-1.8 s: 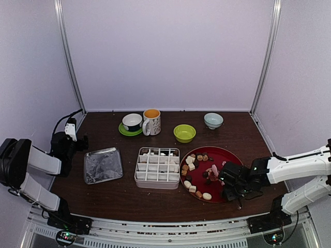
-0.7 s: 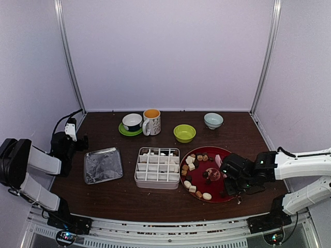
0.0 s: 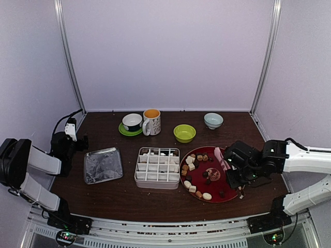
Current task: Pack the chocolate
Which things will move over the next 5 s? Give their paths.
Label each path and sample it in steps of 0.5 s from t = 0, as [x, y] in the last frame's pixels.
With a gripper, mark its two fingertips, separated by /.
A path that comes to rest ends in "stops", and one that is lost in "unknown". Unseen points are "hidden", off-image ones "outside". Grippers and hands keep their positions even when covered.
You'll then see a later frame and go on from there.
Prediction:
pink-tipped metal tongs: [228, 170] [226, 176] [224, 183] [223, 187] [222, 188] [222, 185] [209, 172] [186, 173] [177, 154] [170, 149] [171, 161]
robot's right gripper: [227, 181]/[231, 180] [228, 188]/[233, 186] [225, 194]/[232, 190] [225, 198]/[232, 194] [223, 199]/[230, 195] [225, 194]/[229, 191] [209, 181]/[214, 178] [188, 180]/[192, 177] [180, 159]/[183, 156] [170, 157]/[174, 156] [172, 169]/[176, 168]

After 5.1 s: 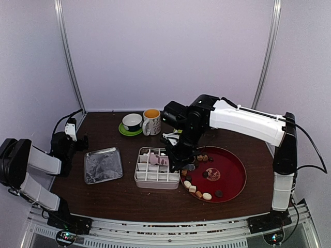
pink-tipped metal tongs: [171, 162] [171, 162] [173, 160] [186, 149] [210, 156] [217, 158] [224, 158] [228, 160] [227, 164] [221, 165] [219, 161]
robot's right gripper: [172, 170]/[176, 169] [171, 172]/[178, 170] [173, 168]/[179, 166] [188, 156]/[194, 155] [211, 165]/[217, 163] [217, 165]/[222, 163] [225, 167]/[231, 165] [229, 169]/[236, 167] [227, 174]/[235, 171] [221, 173]/[228, 170] [219, 168]/[225, 166]

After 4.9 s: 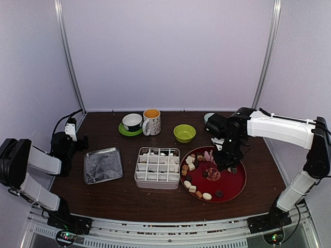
pink-tipped metal tongs: [219, 162] [217, 159] [216, 161] [215, 163] [216, 159] [201, 150] [173, 160] [163, 165] [159, 165] [162, 161] [190, 144]
light brown chocolate: [205, 158] [205, 158] [205, 157] [205, 157] hidden hidden hidden hidden [142, 169] stops
robot's right gripper: [220, 169]/[226, 167] [217, 166]/[224, 163] [217, 169]/[222, 167] [216, 171]/[222, 169] [216, 167]/[221, 165] [200, 159]/[205, 158] [168, 169]/[173, 168] [164, 173]/[169, 172] [160, 173]/[167, 172] [162, 169]/[169, 168] [190, 154]/[197, 153]

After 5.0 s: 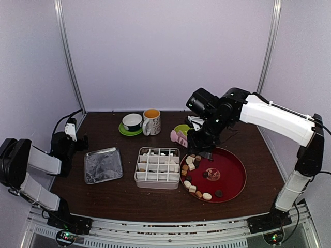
pink-tipped metal tongs: [189, 144] [201, 147] [211, 150] [218, 152] [222, 155] [224, 160] [225, 165] [225, 168] [224, 171] [232, 180] [238, 188]
robot's right gripper: [188, 153]/[195, 152] [206, 157]/[214, 156] [210, 157]/[217, 157] [216, 157]/[223, 156] [222, 166]/[229, 165] [224, 170]/[230, 169] [224, 172]/[230, 172] [223, 172]/[229, 171] [223, 179]/[230, 178] [236, 189]/[243, 188] [239, 197]/[246, 195]

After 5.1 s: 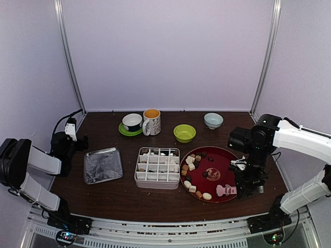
pink-tipped metal tongs: [238, 190] [235, 191] [225, 192] [225, 193] [226, 193] [226, 193] [225, 193] [225, 192] [227, 186] [232, 190] [238, 194]
robot's right gripper: [239, 199]/[247, 196] [237, 200]/[245, 198] [234, 198]/[242, 195] [228, 198]/[244, 193] [217, 200]/[235, 197] [222, 205]/[239, 204] [223, 206]/[234, 205] [223, 201]/[230, 201] [224, 198]/[231, 197] [232, 204]/[239, 202] [240, 208]/[247, 206]

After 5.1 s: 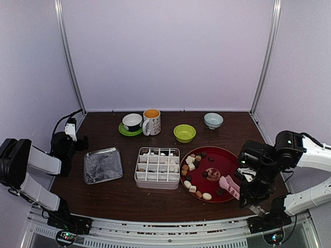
pink-tipped metal tongs: [239, 195] [239, 197] [236, 199] [235, 196] [231, 193] [216, 176] [199, 168] [191, 173] [195, 171] [204, 162] [214, 153]
round dark chocolate: [219, 192] [219, 192] [219, 192] hidden [218, 186] hidden hidden hidden [172, 179] stops
robot's right gripper: [240, 208]/[247, 206] [240, 209]/[247, 207] [236, 210]/[243, 208] [235, 206]/[243, 204] [232, 202]/[238, 200] [220, 186]/[226, 184] [186, 171]/[192, 170] [193, 184]/[200, 182] [193, 181]/[202, 179] [202, 170]/[209, 169] [214, 165]/[220, 164]

